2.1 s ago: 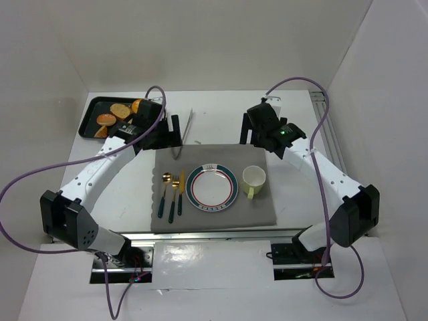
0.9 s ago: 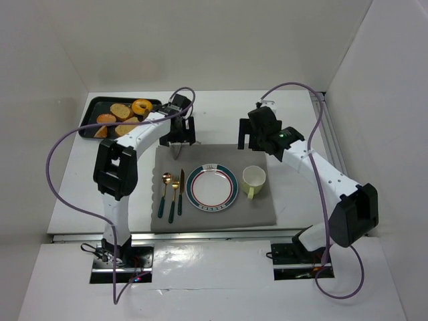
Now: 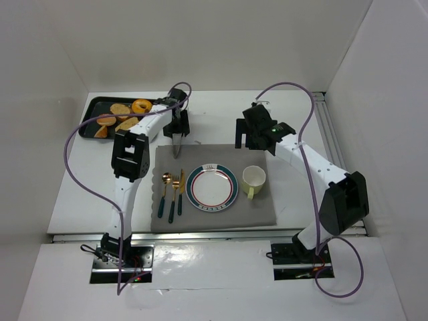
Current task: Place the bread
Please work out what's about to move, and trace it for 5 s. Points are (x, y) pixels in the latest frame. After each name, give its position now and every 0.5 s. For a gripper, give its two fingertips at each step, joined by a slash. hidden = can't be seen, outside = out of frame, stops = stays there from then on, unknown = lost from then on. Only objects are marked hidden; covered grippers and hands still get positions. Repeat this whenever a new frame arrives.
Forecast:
metal tongs: (178, 132) (181, 125) (144, 119) (127, 121) (136, 120) (142, 122) (145, 122) (147, 122) (148, 122) (145, 122) (148, 129)
robot's left gripper: (172, 137)/(185, 136) (181, 125)/(184, 125) (132, 115)/(137, 114) (126, 133)/(137, 129) (132, 131)/(142, 129) (135, 133)/(145, 131) (136, 133)/(146, 132) (133, 134)/(144, 133) (136, 136)/(141, 136) (134, 130)/(138, 130) (123, 121)/(128, 121)

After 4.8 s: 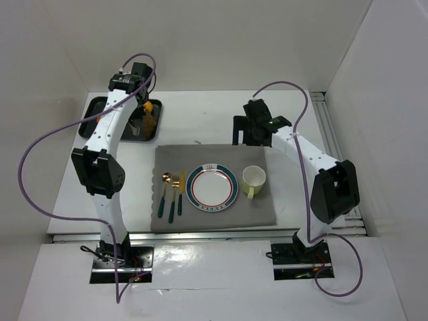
metal tongs: (136, 116) (171, 152) (198, 188) (213, 195) (183, 152) (123, 121) (115, 120) (116, 118) (117, 117) (111, 109) (171, 151)
thick crusty bread slice: hidden (122, 112) (122, 112) (122, 112) (122, 112) hidden (122, 112) (122, 112) (120, 110) (111, 93) (192, 126)
robot's left gripper: (125, 121)/(129, 121) (167, 145)/(172, 146) (201, 190)/(206, 191) (211, 200)/(224, 203) (183, 159)/(195, 158) (124, 131)/(134, 125) (119, 132)/(126, 123) (120, 129)/(126, 120) (124, 124)/(126, 122) (113, 113)/(115, 111) (176, 170)/(179, 170)
robot's right gripper: (236, 142)/(258, 143) (243, 132)/(267, 133) (255, 130)/(279, 133) (259, 135)/(283, 138) (258, 137)/(283, 139) (255, 139)/(278, 141) (249, 140)/(272, 141) (246, 137)/(269, 139) (244, 135)/(267, 136) (244, 135)/(266, 136) (252, 127)/(275, 130)

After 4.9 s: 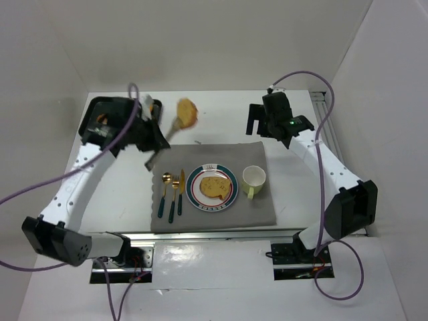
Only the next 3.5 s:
metal tongs: (167, 139) (186, 196) (190, 201) (177, 174) (171, 145) (181, 123) (177, 127) (177, 128)
thick crusty bread slice: (187, 113) (212, 174) (211, 183) stops
robot's left gripper: (165, 145)/(167, 144) (186, 203)/(188, 203) (182, 205)/(196, 205) (174, 190)/(189, 188) (162, 144)/(175, 141) (173, 128)/(186, 126) (168, 125)/(185, 122) (164, 111)/(183, 108)

